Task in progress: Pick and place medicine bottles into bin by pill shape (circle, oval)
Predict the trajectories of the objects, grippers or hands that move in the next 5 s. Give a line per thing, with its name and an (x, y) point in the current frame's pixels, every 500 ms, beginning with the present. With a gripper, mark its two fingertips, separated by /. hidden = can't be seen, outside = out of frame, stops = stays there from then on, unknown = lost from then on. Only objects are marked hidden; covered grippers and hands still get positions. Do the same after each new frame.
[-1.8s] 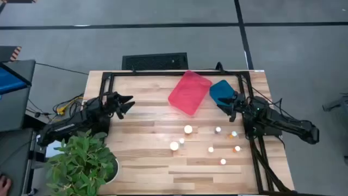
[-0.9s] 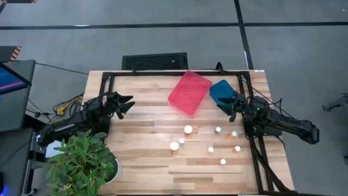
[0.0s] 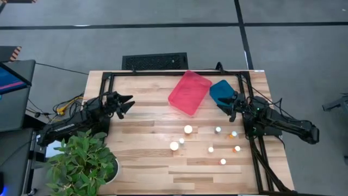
robot's left gripper: (133, 97)/(134, 102) (132, 96)/(133, 98) (131, 95)/(133, 97) (130, 93)/(131, 94) (128, 89)/(126, 90) (125, 87)/(122, 89) (133, 87)/(132, 89) (134, 88)/(132, 91) stops
robot's right gripper: (217, 105)/(218, 99) (217, 105)/(218, 100) (217, 104)/(218, 99) (218, 103)/(218, 99) (225, 95)/(223, 92) (243, 82)/(244, 76) (232, 88)/(236, 82) (224, 110)/(226, 103) (221, 126)/(223, 118) (219, 132)/(220, 120) (218, 134)/(218, 123)

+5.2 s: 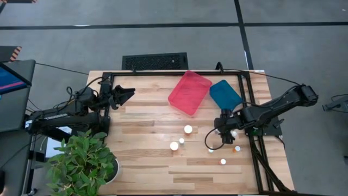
robot's right gripper: (217, 135)/(217, 124) (217, 134)/(217, 124) (216, 136)/(216, 125) (217, 135)/(216, 126) (216, 131)/(216, 126) (215, 127)/(215, 123) (218, 101)/(219, 97) (219, 87)/(222, 84) (217, 91)/(219, 88) stops

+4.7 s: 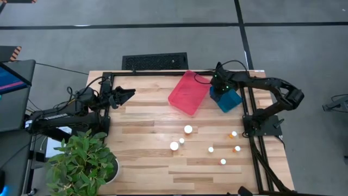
robot's right gripper: (215, 91)/(217, 88) (215, 91)/(217, 88) (215, 91)/(217, 88) (212, 90)/(217, 84) (216, 87)/(221, 81) (212, 102)/(216, 94) (199, 126)/(199, 116) (191, 138)/(189, 125) (187, 136)/(185, 124) stops

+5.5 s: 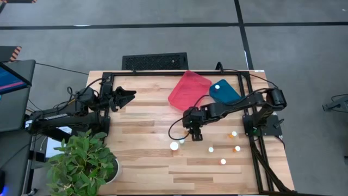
large amber bottle with white cap: (188, 130) (207, 105) hidden hidden hidden hidden hidden (224, 90) stops
robot's right gripper: (188, 131)/(187, 124) (204, 108)/(207, 101) (223, 91)/(229, 87) (223, 90)/(230, 87) (220, 91)/(227, 89) (220, 91)/(226, 88) (219, 86)/(228, 83) (219, 102)/(225, 97) (231, 133)/(239, 128) (237, 149)/(246, 143) (235, 152)/(243, 145)

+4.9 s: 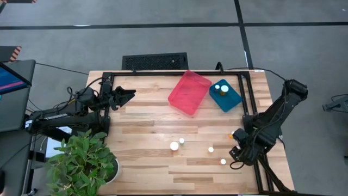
robot's right gripper: (235, 152)/(243, 145) (235, 153)/(243, 146) (233, 151)/(239, 145) (234, 151)/(239, 146) (236, 151)/(239, 148) (228, 150)/(231, 147) (225, 111)/(228, 108) (222, 95)/(225, 92) (217, 94)/(220, 91) (216, 96)/(219, 93) (216, 97)/(219, 94)

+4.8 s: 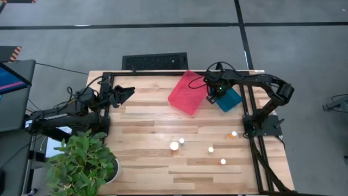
robot's right gripper: (216, 96)/(219, 94) (214, 97)/(218, 94) (214, 97)/(218, 94) (213, 94)/(217, 91) (219, 97)/(223, 93) (199, 117)/(201, 112) (180, 130)/(181, 120) (176, 147)/(171, 134) (173, 153)/(168, 140) (176, 153)/(171, 140) (175, 152)/(172, 141)

